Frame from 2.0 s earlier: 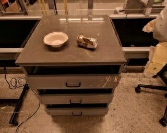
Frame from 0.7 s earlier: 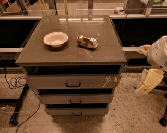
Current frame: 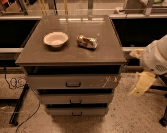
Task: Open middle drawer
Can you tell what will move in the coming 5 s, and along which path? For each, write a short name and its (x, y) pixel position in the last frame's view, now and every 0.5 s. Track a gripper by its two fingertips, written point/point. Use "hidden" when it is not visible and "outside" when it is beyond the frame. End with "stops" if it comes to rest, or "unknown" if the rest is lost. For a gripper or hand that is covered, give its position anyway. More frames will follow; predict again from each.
robot gripper: (130, 54)/(133, 95) (120, 63)/(118, 101) (114, 72)/(109, 109) (110, 79)/(104, 115) (106, 83)/(100, 118) (104, 86)/(97, 119) (106, 87)/(98, 117) (105, 87)/(96, 117) (99, 89)/(91, 119) (95, 92)/(87, 120) (92, 93)/(84, 121)

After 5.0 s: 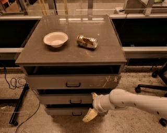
grey drawer with black handle: (75, 97) (75, 97) (75, 97) (75, 97) (75, 97) (75, 97) (75, 97) (75, 97) (74, 98) (74, 100) (74, 100)
robot gripper: (92, 93)/(84, 121) (91, 94)/(83, 120) (92, 94)/(83, 119) (91, 92)/(82, 116) (91, 90)/(82, 114) (90, 90)/(82, 112) (90, 90)/(82, 110) (88, 92)/(83, 104) (86, 94)/(84, 102) (85, 97)/(84, 102) (85, 98)/(84, 103)

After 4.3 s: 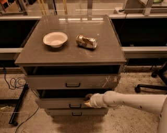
grey drawer with black handle: (74, 99) (74, 100) (74, 101) (74, 101) (74, 102) (74, 102) (74, 102) (74, 102) (74, 103) (74, 104) (74, 105)
robot gripper: (85, 97)/(84, 102) (85, 97)/(84, 103) (85, 98)/(84, 104) (85, 99)/(84, 104) (86, 98)/(82, 109) (90, 94)/(82, 116) (91, 94)/(83, 120) (89, 97)/(83, 112) (86, 101)/(84, 109) (86, 102)/(84, 110) (86, 105)/(84, 111)

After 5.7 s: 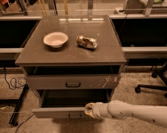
grey drawer with black handle: (74, 105) (74, 106) (74, 106) (74, 106) (74, 106) (74, 106) (74, 107) (73, 108) (73, 110) stops
robot gripper: (85, 106)/(85, 111) (85, 106)/(84, 112) (86, 107)/(83, 116) (91, 98)/(84, 126) (91, 99)/(83, 127) (90, 102)/(84, 127) (88, 105)/(83, 120) (87, 109)/(84, 121) (86, 114)/(85, 122) (86, 117)/(85, 123) (87, 116)/(85, 125)

